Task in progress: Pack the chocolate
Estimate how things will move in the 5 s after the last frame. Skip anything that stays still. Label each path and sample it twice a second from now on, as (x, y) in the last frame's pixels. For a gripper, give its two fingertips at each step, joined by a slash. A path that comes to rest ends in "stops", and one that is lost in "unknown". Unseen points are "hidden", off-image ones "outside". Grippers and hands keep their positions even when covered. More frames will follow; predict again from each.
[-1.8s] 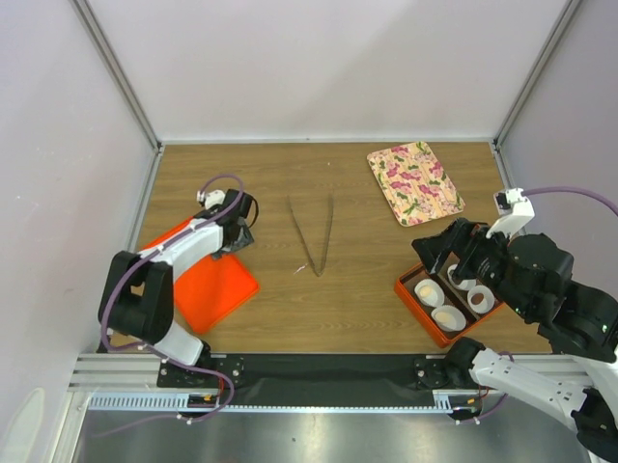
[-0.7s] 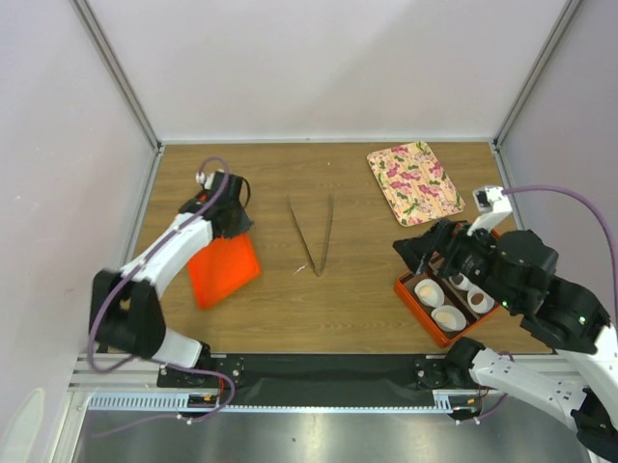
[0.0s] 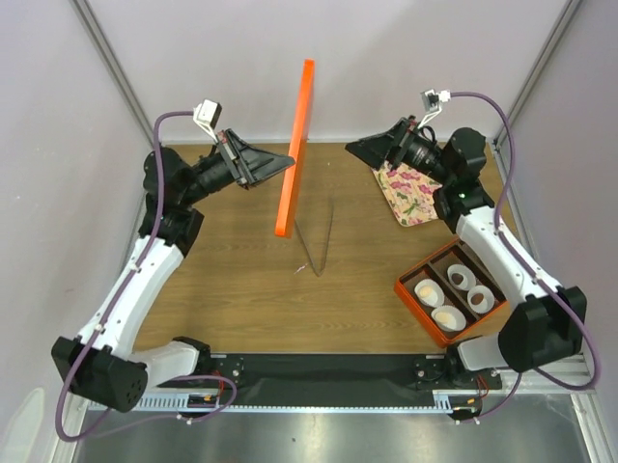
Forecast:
orange box lid: (295, 149) (304, 137) (313, 126) (314, 107) (310, 93) (303, 107) (326, 138) (402, 176) (440, 223) (450, 247) (451, 243)
robot's left gripper: (293, 158)/(293, 158) (289, 146)/(289, 146) (308, 142)/(308, 142) (299, 120)/(299, 120) (268, 100)/(268, 100) (261, 119)/(257, 110) (246, 140)/(249, 129) (293, 181)/(306, 176) (356, 231)/(371, 233) (376, 242)/(392, 244) (388, 247)/(402, 248)
robot's right gripper: (347, 145)/(358, 141) (338, 142)/(334, 133) (321, 143)/(312, 132) (327, 129)/(316, 116) (335, 100)/(331, 98) (330, 120)/(329, 120) (334, 131)/(334, 132) (415, 173)/(417, 175) (455, 235)/(457, 238) (458, 244)/(461, 247) (457, 237)/(460, 240)

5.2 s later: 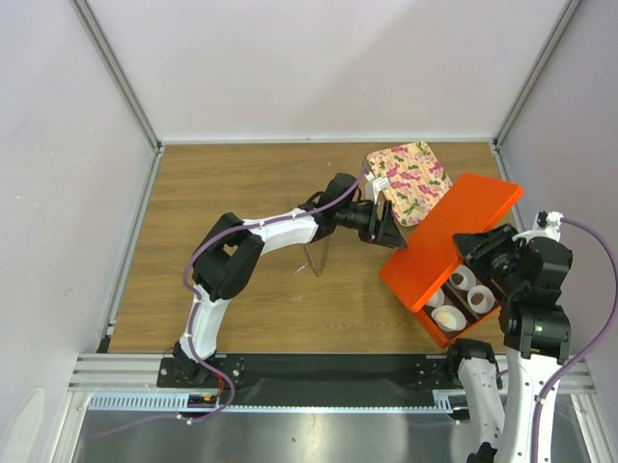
orange box lid: (450, 241) (448, 242) (457, 253) (462, 260) (466, 265) (470, 270) (474, 283) (476, 290) stops
robot's left gripper: (395, 246)/(407, 246) (406, 245)/(411, 243) (413, 245)/(417, 244) (417, 253)/(422, 253) (424, 259)/(429, 260) (424, 256)/(430, 257) (422, 252)/(429, 254) (408, 253)/(419, 257) (404, 252)/(417, 263) (413, 251)/(427, 265) (408, 254)/(423, 270)
robot's right gripper: (456, 236)/(459, 239) (458, 239)/(461, 242) (473, 252)/(482, 262) (481, 269)/(491, 285) (496, 267)/(506, 283) (496, 255)/(501, 262) (503, 265)/(514, 284) (497, 262)/(510, 282) (517, 261)/(529, 296) (520, 283)/(528, 320) (518, 290)/(521, 326)

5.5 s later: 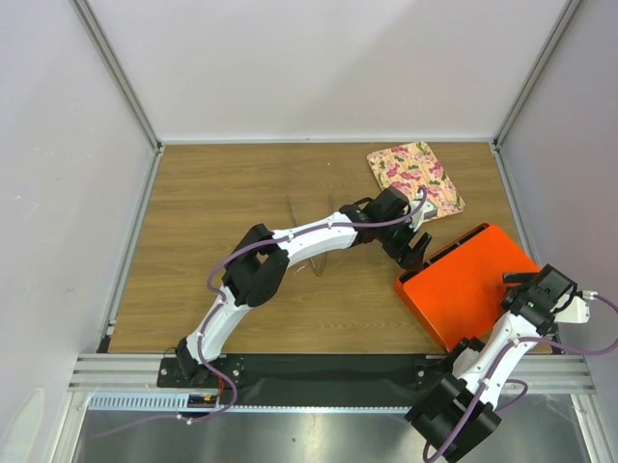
orange box lid: (473, 287) (470, 282) (469, 282) (468, 280) (464, 278) stops
robot's left gripper: (406, 252)/(421, 269) (409, 250)/(424, 267) (411, 246)/(426, 262) (410, 243)/(425, 259) (408, 243)/(421, 257) (411, 240)/(419, 246) (404, 262)/(407, 264) (398, 256)/(403, 259) (407, 279)/(407, 279) (407, 272)/(408, 272) (407, 272)/(408, 272)
robot's right gripper: (511, 283)/(513, 315) (508, 277)/(509, 308) (507, 279)/(506, 308) (506, 280)/(503, 307) (500, 278)/(499, 305) (500, 279)/(499, 306) (499, 280)/(499, 305) (498, 281)/(498, 306) (498, 281)/(498, 306) (507, 278)/(510, 306) (515, 272)/(515, 272)

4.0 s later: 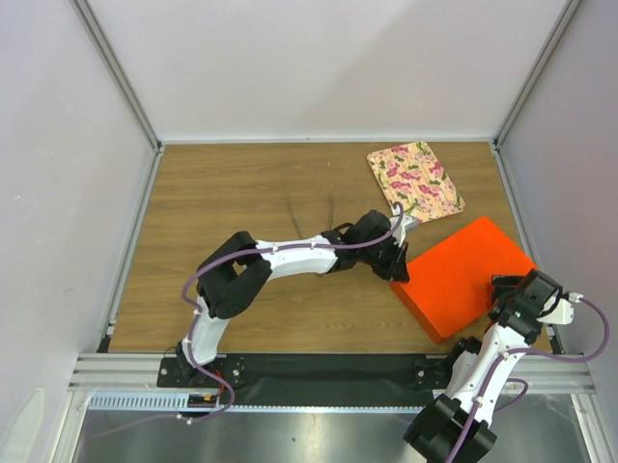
robot's left gripper: (407, 279)/(407, 279) (407, 272)/(408, 272) (407, 272)/(408, 272) (407, 271)/(407, 271) (405, 270)/(406, 271) (405, 271)/(405, 271) (402, 272)/(403, 272) (402, 272)/(402, 272) (400, 272)/(401, 273) (349, 199)/(368, 206) (249, 208)/(282, 222)
robot's right gripper: (498, 281)/(498, 306) (507, 278)/(510, 305) (515, 272)/(515, 272) (527, 248)/(527, 248) (509, 250)/(509, 250) (481, 231)/(481, 231) (488, 220)/(488, 220) (482, 265)/(482, 265) (474, 275)/(474, 275) (458, 204)/(485, 226) (424, 215)/(455, 224)

